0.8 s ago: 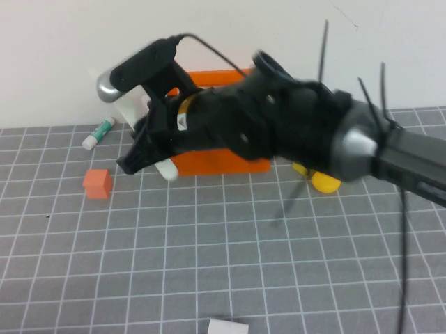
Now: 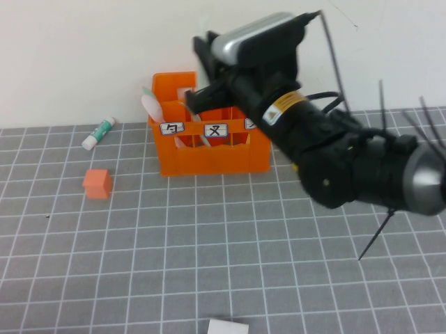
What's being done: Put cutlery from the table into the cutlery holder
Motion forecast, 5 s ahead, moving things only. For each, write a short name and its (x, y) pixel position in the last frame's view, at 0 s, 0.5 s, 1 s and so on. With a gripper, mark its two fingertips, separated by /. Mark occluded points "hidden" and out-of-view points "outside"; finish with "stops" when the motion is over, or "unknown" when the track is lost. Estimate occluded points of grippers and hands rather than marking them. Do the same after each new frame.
white plastic knife: (204, 75) (226, 71) (248, 67) (248, 80) (243, 97) (238, 113) stops
robot's right gripper: (201, 40)/(210, 37) (232, 49)/(240, 45) (248, 79)/(256, 77) (253, 79)/(267, 74) (250, 64)/(266, 57) (351, 73)/(352, 72) outside outside outside outside outside

